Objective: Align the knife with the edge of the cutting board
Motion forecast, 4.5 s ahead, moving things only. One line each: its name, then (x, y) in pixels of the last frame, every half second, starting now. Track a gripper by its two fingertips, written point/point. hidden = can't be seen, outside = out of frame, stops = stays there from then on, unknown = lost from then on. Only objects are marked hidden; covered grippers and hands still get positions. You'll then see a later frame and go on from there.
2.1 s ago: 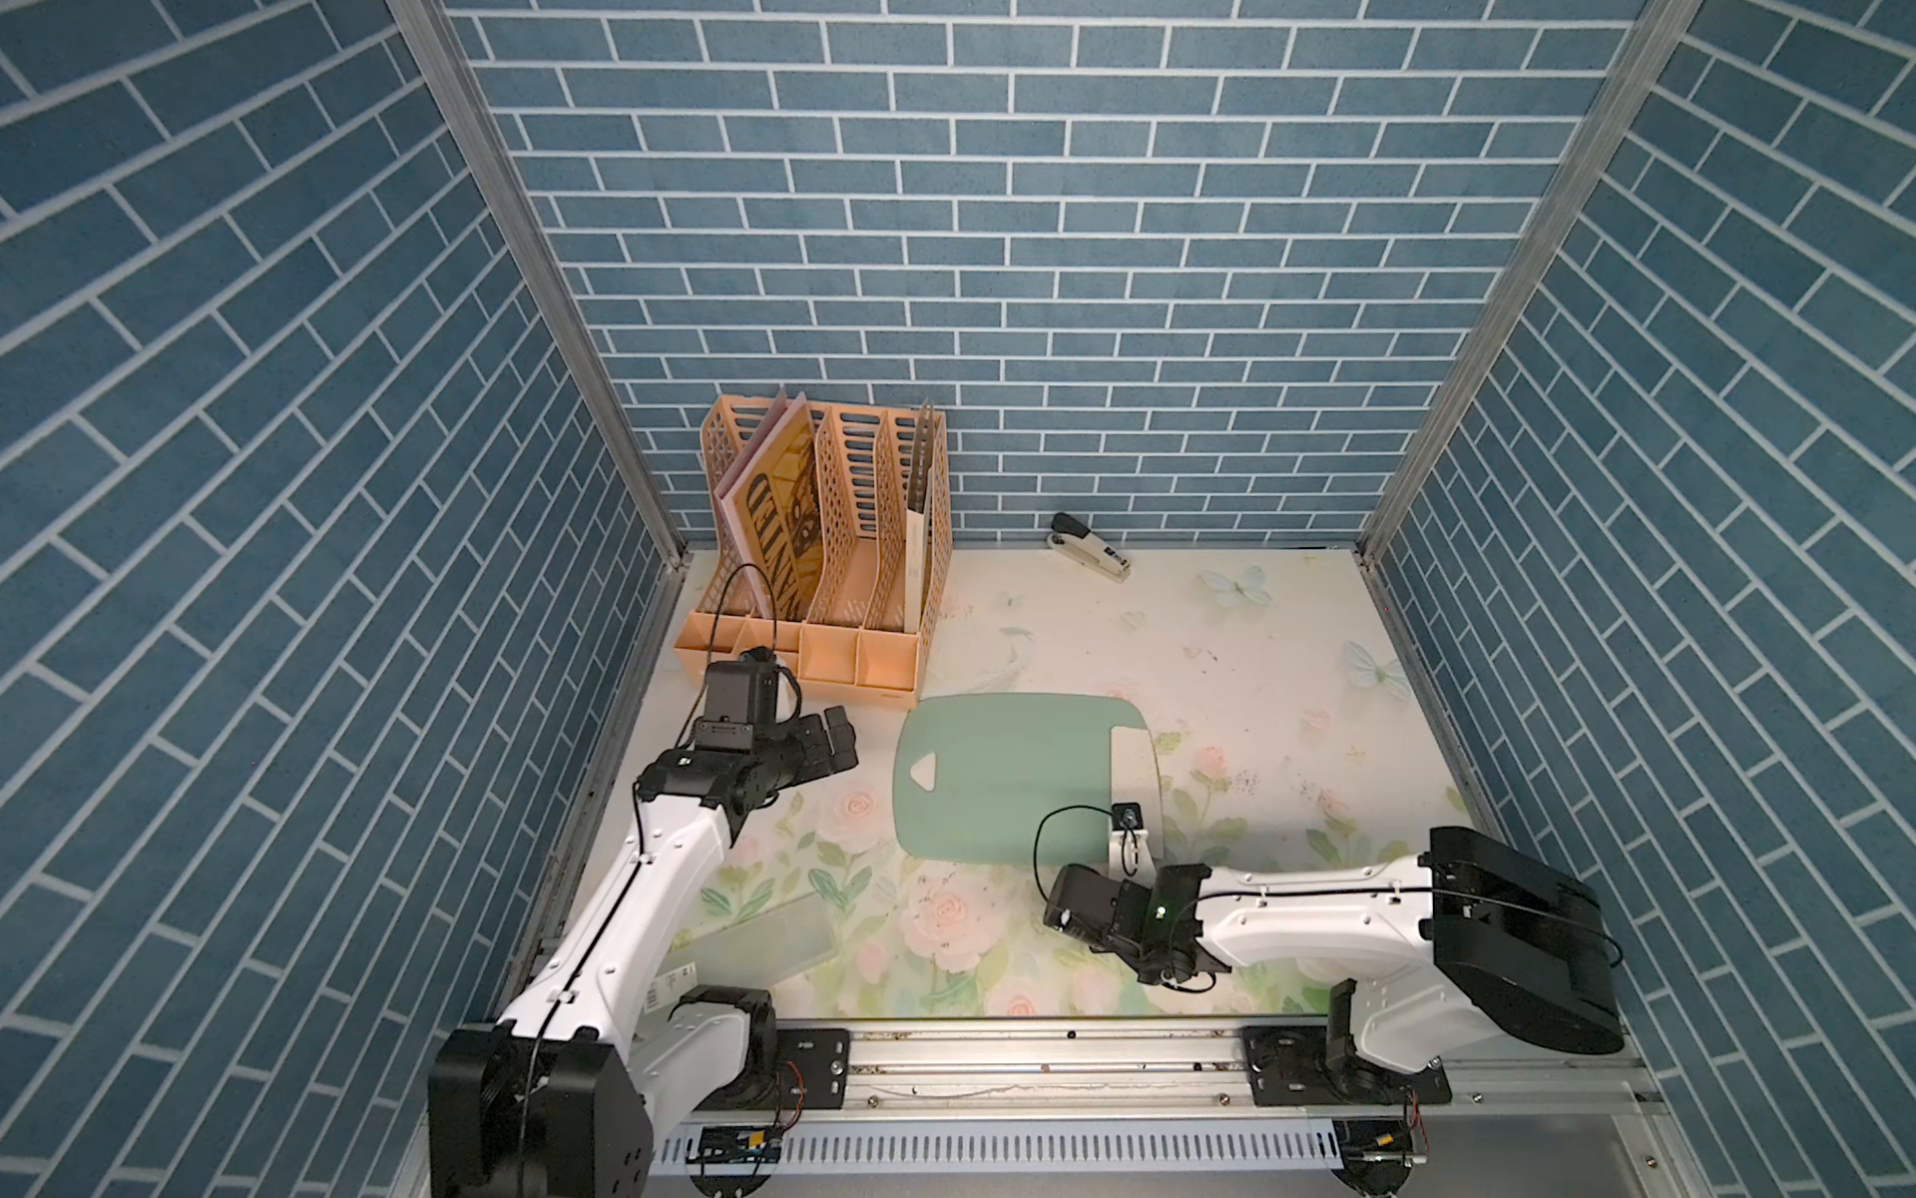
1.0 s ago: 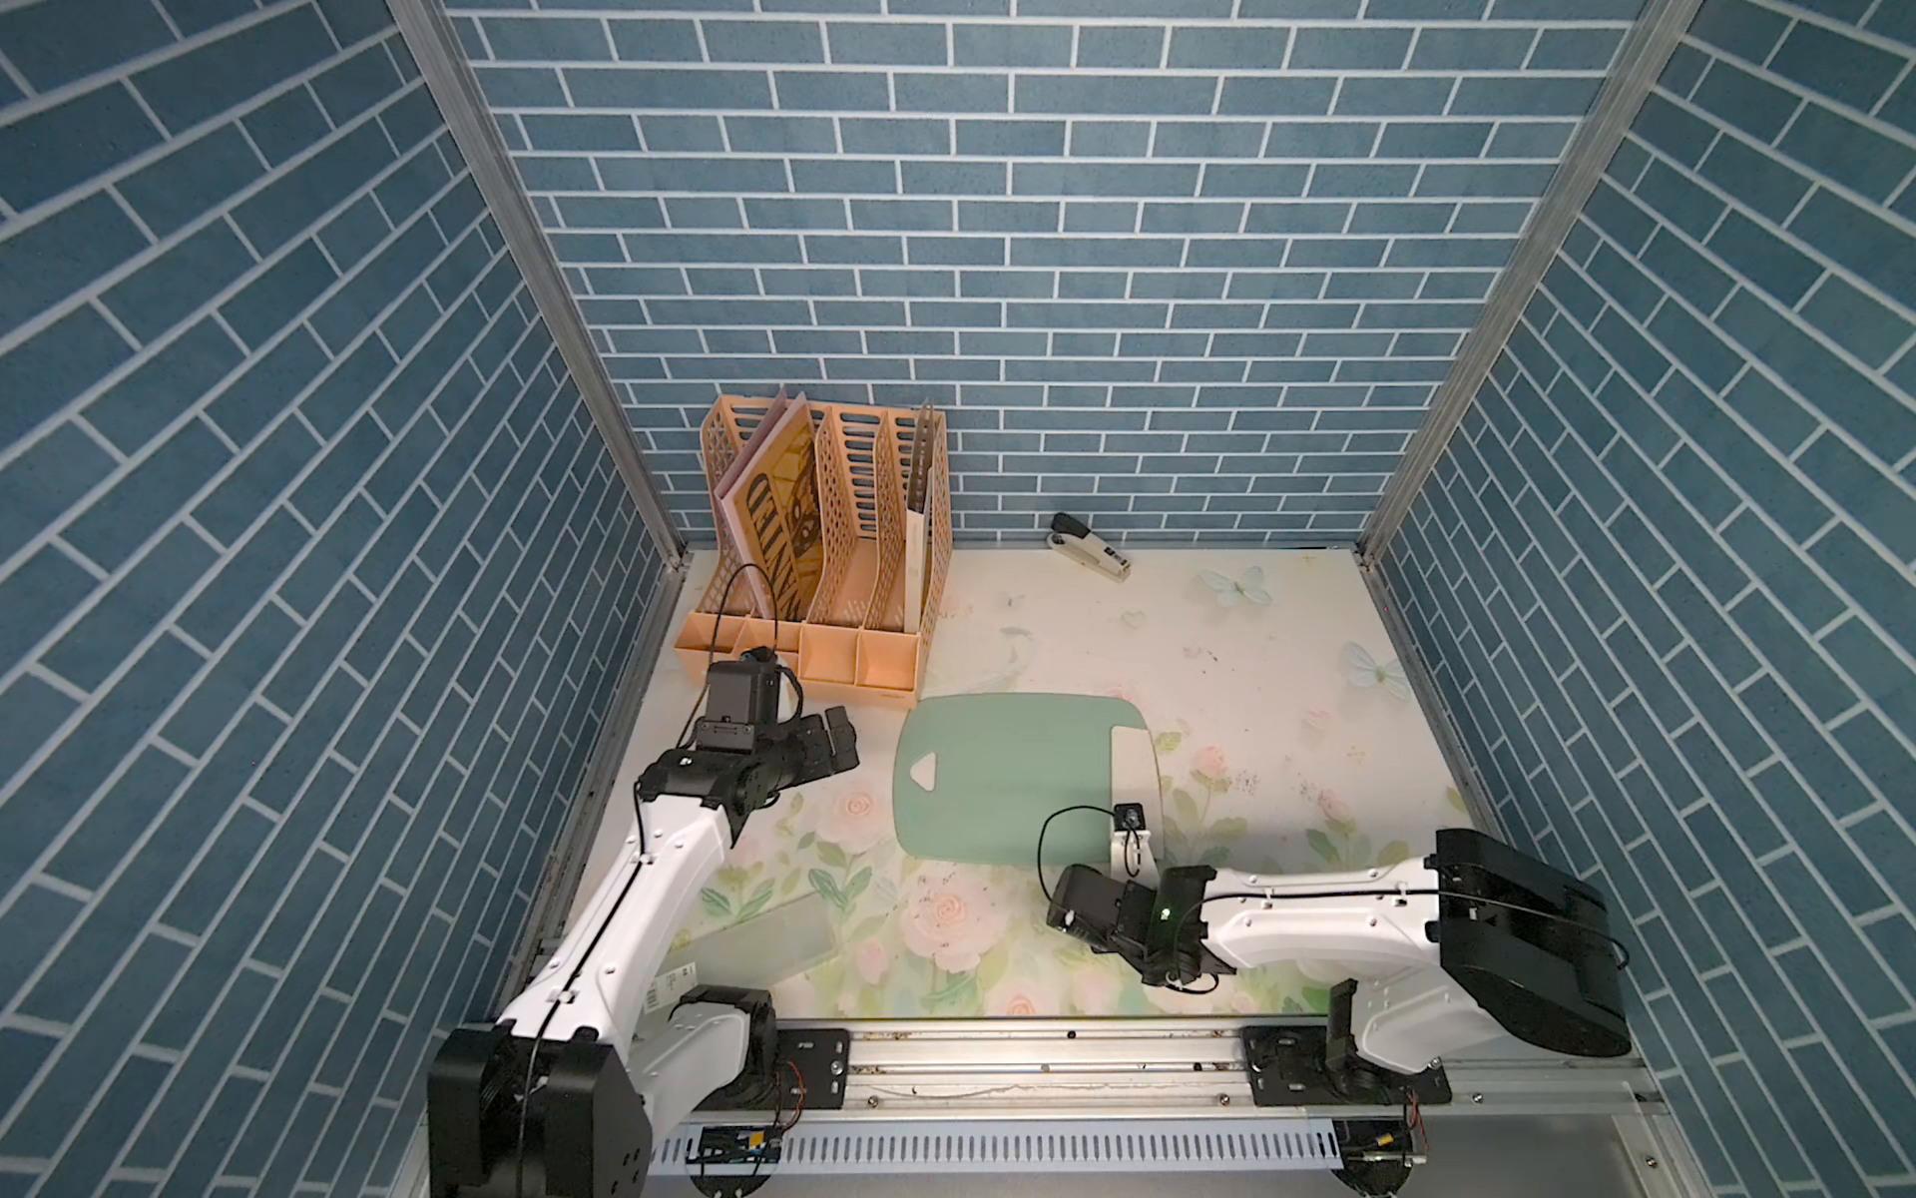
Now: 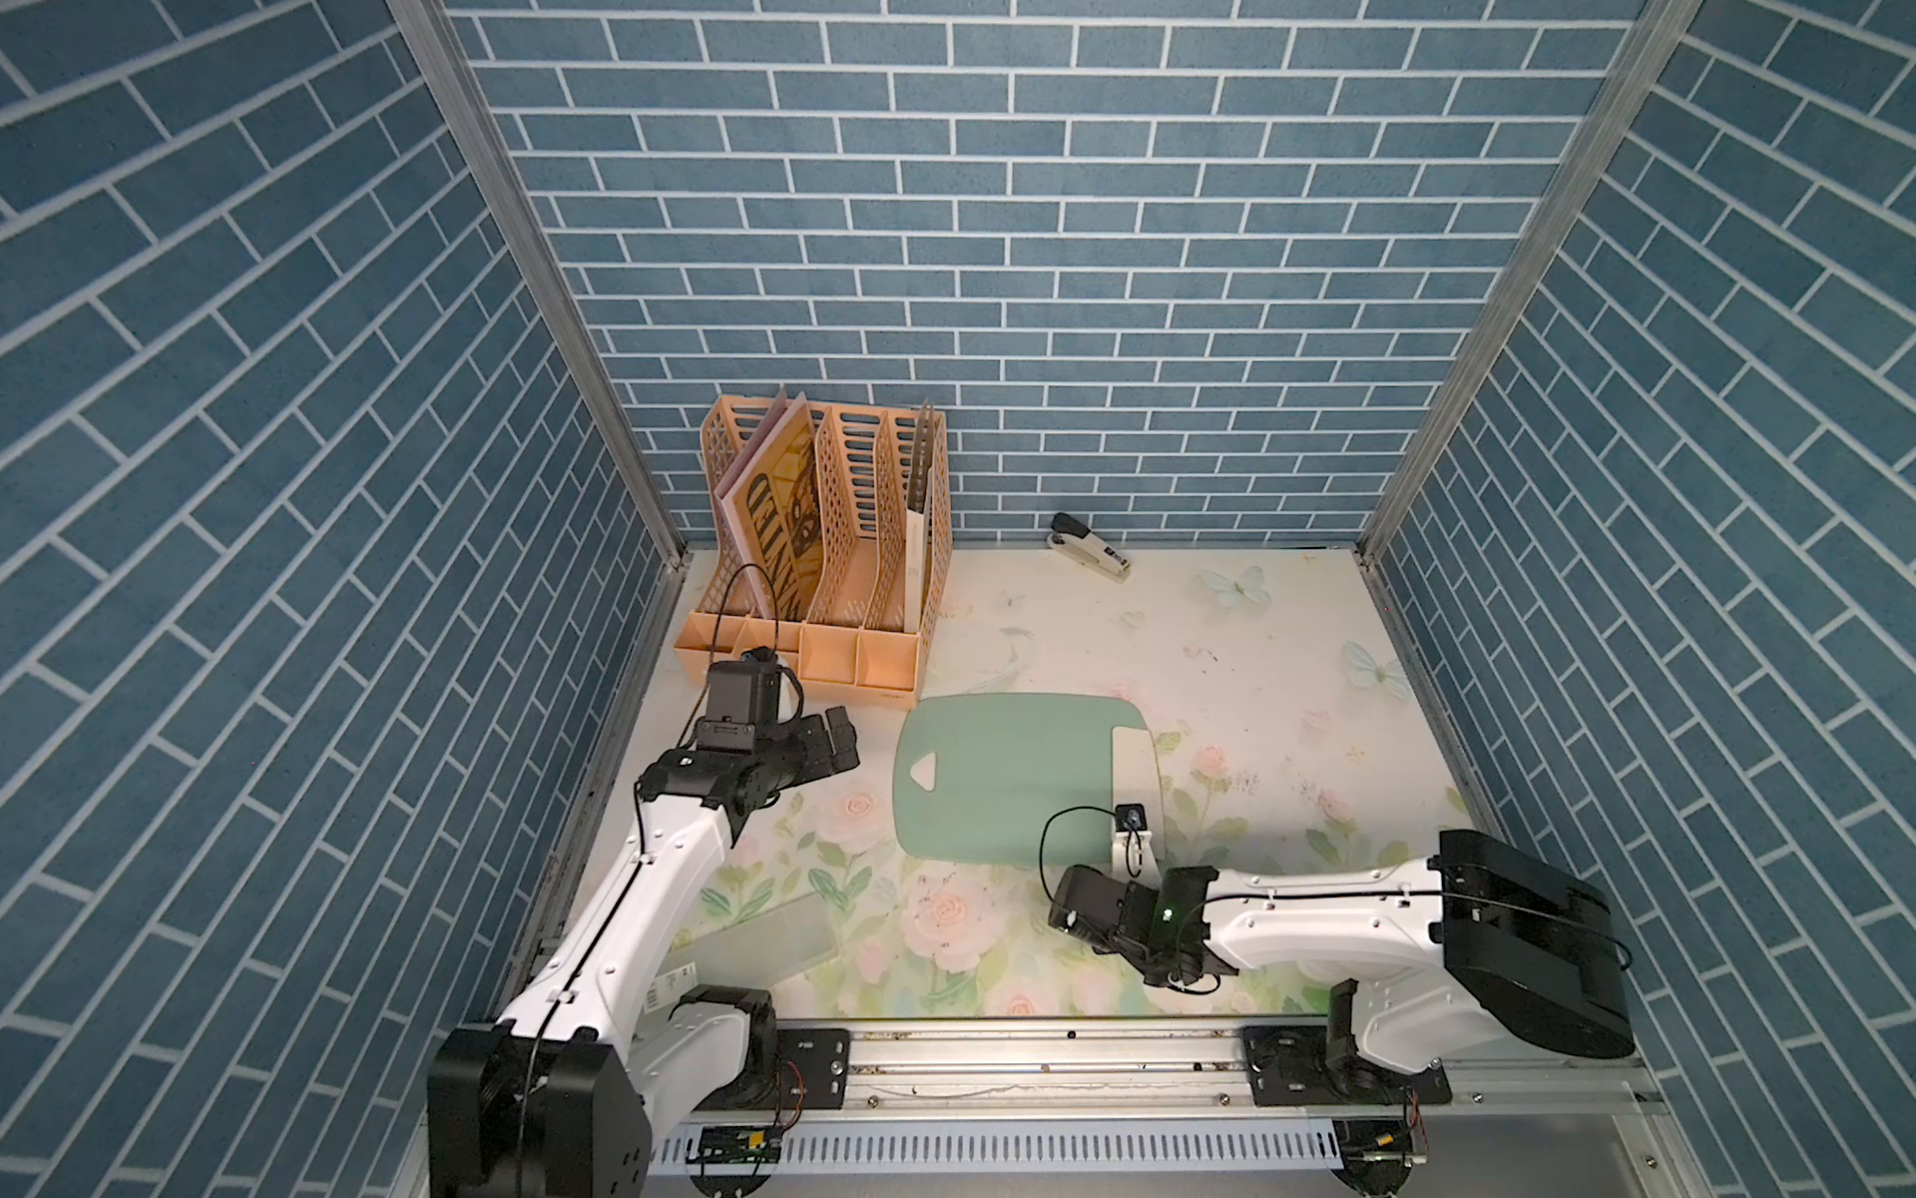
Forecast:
robot's left gripper: (780, 754)/(854, 733) (781, 755)/(854, 733) (783, 754)/(856, 734) (783, 754)/(856, 734) (773, 746)/(848, 724) (755, 699)/(830, 678) (757, 708)/(835, 699) (728, 709)/(807, 697) stops
robot's right gripper: (1112, 899)/(1135, 898) (1108, 900)/(1140, 898) (1094, 900)/(1154, 897) (1089, 896)/(1169, 893) (1168, 636)/(1260, 642) (1265, 712)/(1350, 720) (1306, 752)/(1390, 773) (1342, 721)/(1420, 748) (1286, 693)/(1365, 704) (1280, 696)/(1359, 706)

